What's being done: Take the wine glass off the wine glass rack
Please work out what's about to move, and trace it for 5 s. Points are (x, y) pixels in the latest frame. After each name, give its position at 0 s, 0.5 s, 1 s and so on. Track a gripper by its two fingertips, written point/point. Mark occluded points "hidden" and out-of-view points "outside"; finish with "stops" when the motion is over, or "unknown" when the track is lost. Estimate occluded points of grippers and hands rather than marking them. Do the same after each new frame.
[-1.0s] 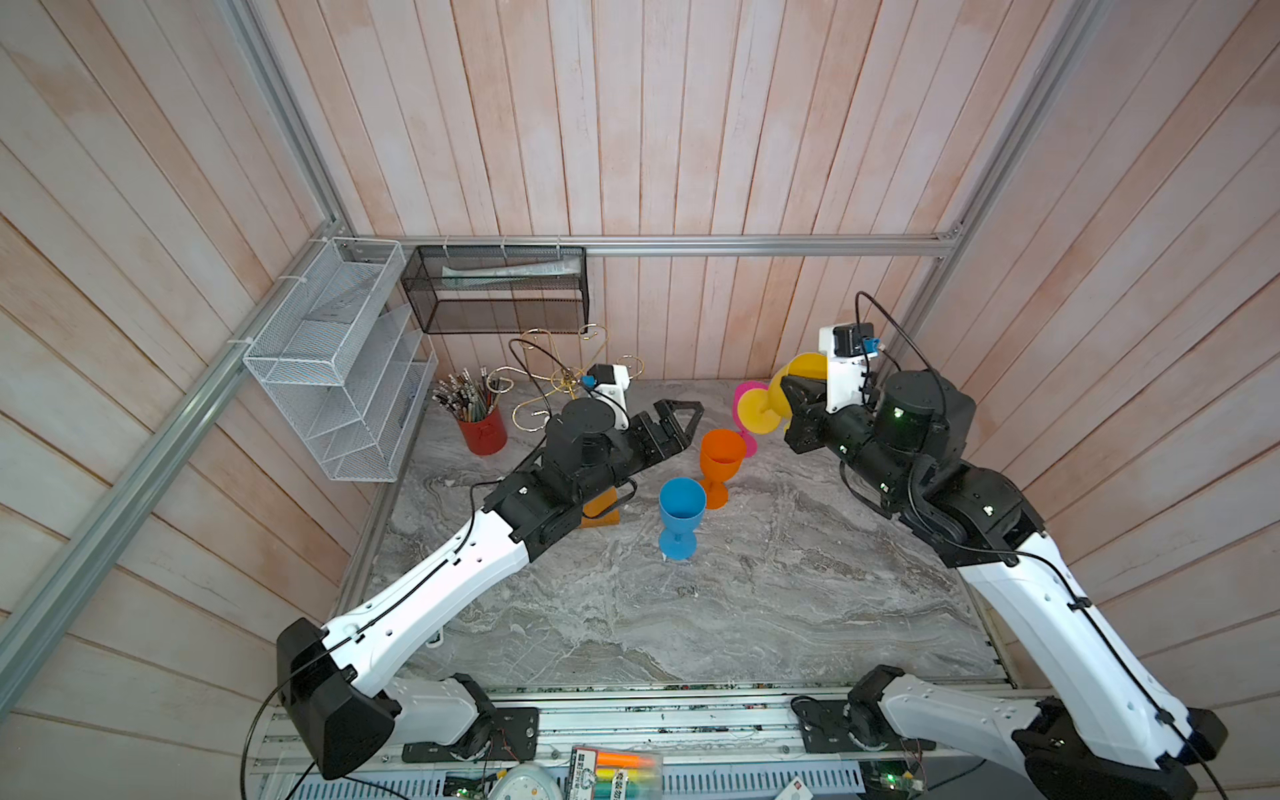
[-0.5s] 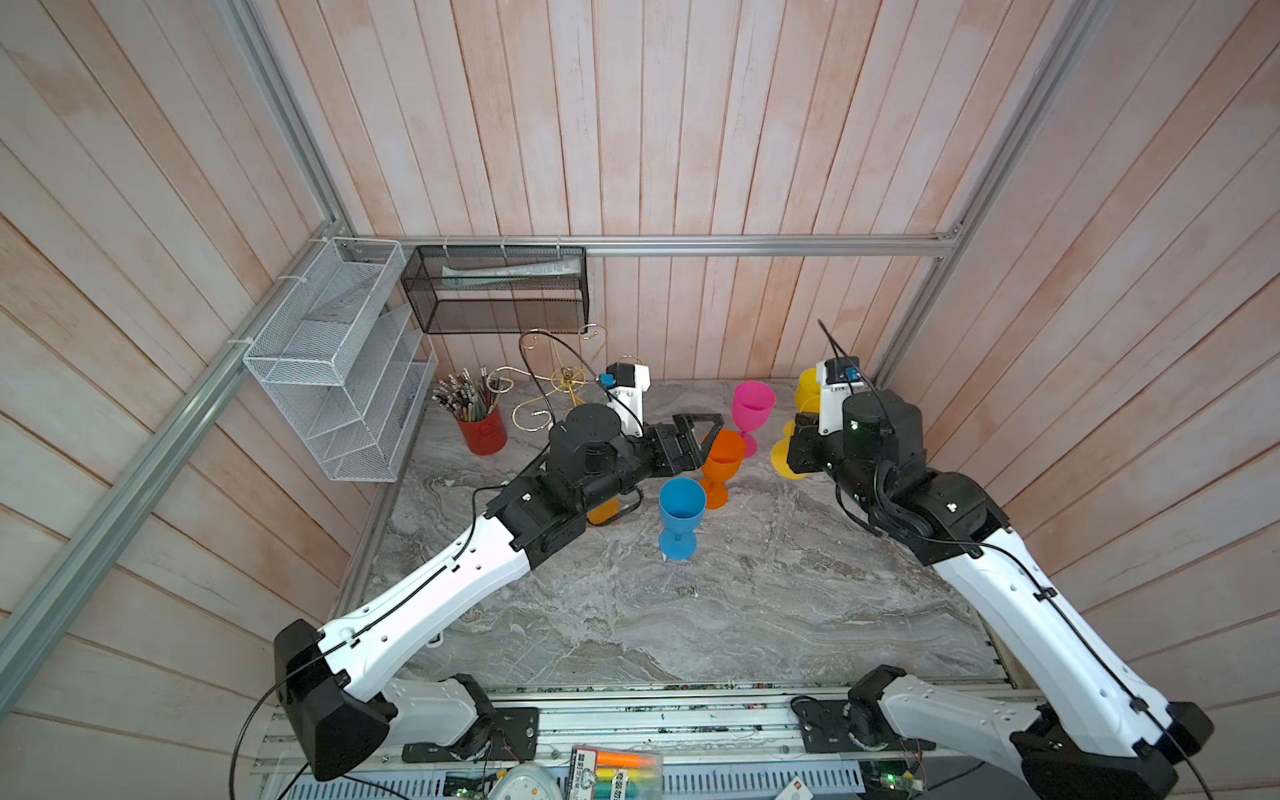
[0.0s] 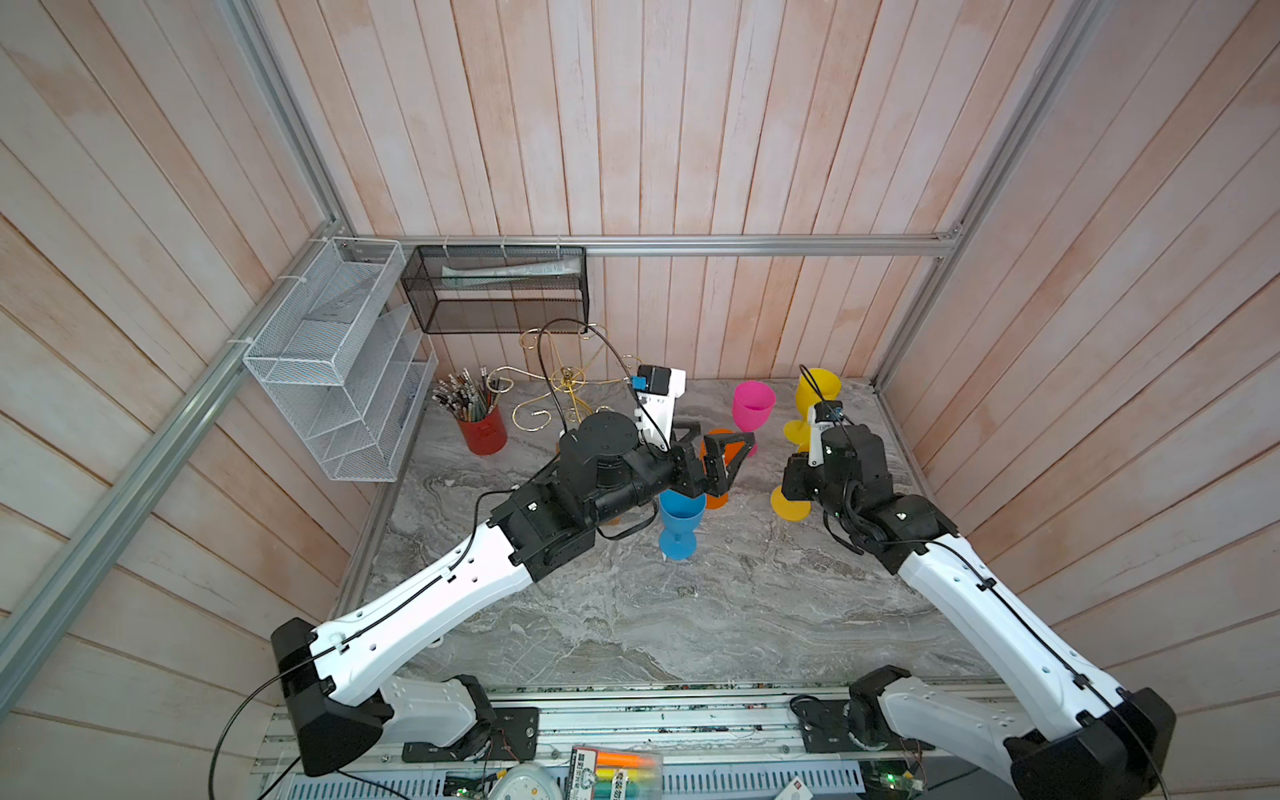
yellow plastic wine glass: (804, 478) (789, 475) (782, 484) (777, 496) stops
robot's left gripper: (701, 426)/(752, 438) (705, 427)/(759, 446) (713, 425)/(768, 447) (712, 423)/(768, 446) (715, 424)/(774, 453) (622, 416)/(690, 447) (505, 474)/(572, 481) (496, 499)/(553, 490) (445, 506)/(491, 477) (438, 503)/(484, 477) (450, 500)/(498, 482)
robot's right gripper: (794, 457)/(795, 457) (779, 455)/(781, 455) (773, 456)/(774, 456) (765, 444)/(784, 445) (767, 437)/(798, 438) (807, 431)/(859, 438) (821, 442)/(873, 454) (829, 442)/(879, 457) (837, 462)/(886, 478) (829, 471)/(877, 485) (822, 469)/(870, 479)

